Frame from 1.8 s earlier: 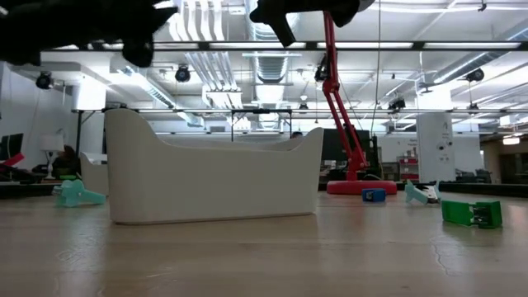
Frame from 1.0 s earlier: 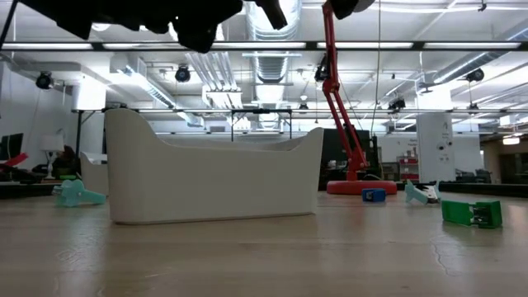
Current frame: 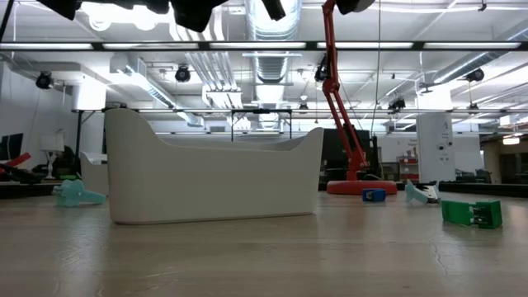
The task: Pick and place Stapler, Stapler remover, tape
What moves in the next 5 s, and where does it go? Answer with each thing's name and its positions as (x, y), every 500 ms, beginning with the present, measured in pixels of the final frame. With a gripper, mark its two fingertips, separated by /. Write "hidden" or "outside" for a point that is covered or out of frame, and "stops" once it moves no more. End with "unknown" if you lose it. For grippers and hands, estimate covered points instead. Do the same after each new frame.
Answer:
black staple remover: (270, 3) (270, 2) (267, 3) (269, 2) (270, 2) (270, 4) (254, 42) (207, 71) (174, 105) (169, 136) hidden
robot's left gripper: outside outside outside outside outside outside (241, 15)/(241, 15) (200, 60)/(200, 60) (180, 98)/(181, 98) (167, 136)/(168, 136) (158, 135)/(163, 137)

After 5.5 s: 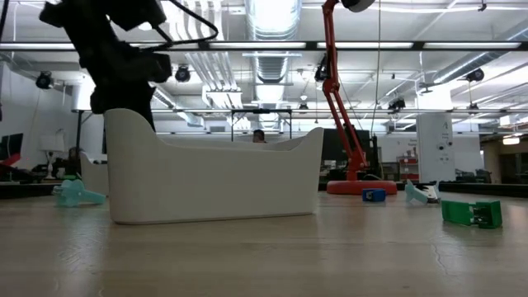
small teal stapler: (79, 194) (79, 194) (79, 194) (81, 194) (83, 194) (83, 194) (98, 190) (133, 143) hidden hidden hidden
robot's left gripper: (146, 135)/(152, 133) (92, 141)/(95, 140) (56, 159)/(59, 160) (61, 176)/(62, 177) (69, 174)/(70, 175) (73, 174)/(74, 174) (86, 170)/(86, 171) (121, 121)/(121, 121) (149, 88)/(149, 88) (139, 117)/(139, 117) (133, 130)/(133, 130)

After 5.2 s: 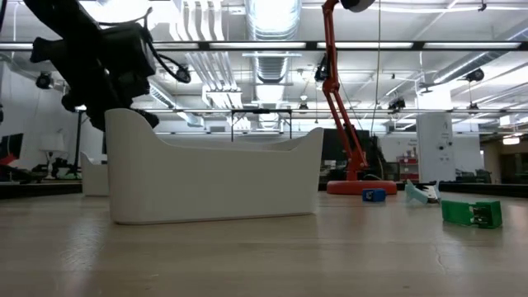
small mint green stapler: (422, 193) (422, 193) (422, 193) (422, 193) (422, 193) (422, 193) (422, 193) (422, 193) (421, 193) (413, 185) (402, 176)
robot's left gripper: (131, 136)/(132, 136) (136, 145)/(136, 145) (146, 133)/(148, 134) (206, 91)/(209, 88) outside outside outside outside outside outside (231, 5)/outside
robot's right gripper: outside outside (307, 47)/(318, 59) (377, 119)/(395, 120) (410, 149)/(429, 147) (419, 171)/(440, 171) (421, 182)/(442, 181) (428, 190)/(445, 189) (429, 190)/(436, 189) (428, 188)/(428, 188) (407, 172)/(407, 172)

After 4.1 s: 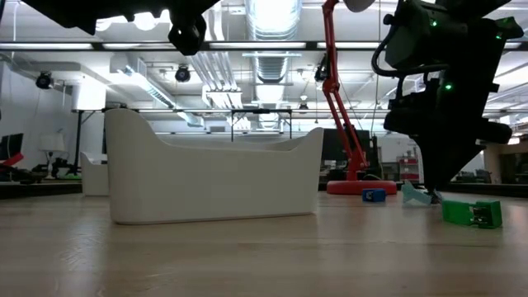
small mint green stapler: (421, 193) (410, 184) (400, 174) (374, 119) (350, 50) (345, 47) (342, 46) (336, 45) (332, 45) (332, 48) (326, 54)
robot's left gripper: outside outside (233, 11)/outside (261, 36)/(256, 20) (293, 40)/(290, 23) (315, 68)/(318, 54) (316, 54)/(320, 38) (318, 47)/(322, 33) (319, 45)/(321, 35) (320, 41)/(320, 40) (319, 41)/(319, 41)
robot's right gripper: (430, 190)/(435, 189) (427, 188)/(427, 188) (399, 165)/(399, 165) (370, 120)/(370, 120) (352, 47)/(352, 47) (346, 41)/(346, 41) (344, 41)/(344, 41) (341, 42)/(341, 42) (334, 42)/(334, 42) (335, 45)/(335, 45) (334, 48)/(334, 49)

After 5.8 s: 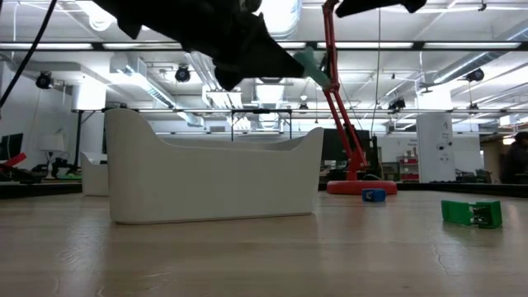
small mint green stapler: (312, 68) (221, 68) (171, 101) (167, 120) (158, 130) hidden hidden hidden hidden hidden hidden
robot's left gripper: (301, 60)/(302, 60) (216, 64)/(216, 64) (165, 96)/(166, 96) (162, 116)/(163, 116) (154, 127)/(155, 127) (154, 127)/(157, 126) (196, 52)/(195, 42) (200, 24)/(197, 12) (213, 4)/outside outside outside
robot's right gripper: outside/(336, 16) outside/(340, 13) (329, 1)/(338, 16) (329, 3)/(338, 17) (329, 4)/(338, 18) (330, 7)/(339, 20) (332, 12)/(340, 24) (354, 36)/(360, 49) (522, 113)/(526, 117) outside outside

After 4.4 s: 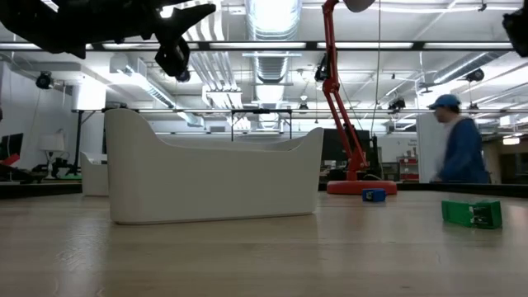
large black stapler: hidden hidden hidden hidden (520, 185) (475, 114) (398, 12) (386, 0) (379, 0) (368, 3) (357, 5)
robot's left gripper: outside outside (215, 1)/outside (215, 1)/outside (215, 1)/outside outside outside outside outside outside outside
robot's right gripper: outside outside outside outside outside (507, 120)/(508, 125) outside/(407, 6) outside outside outside outside/(356, 1)

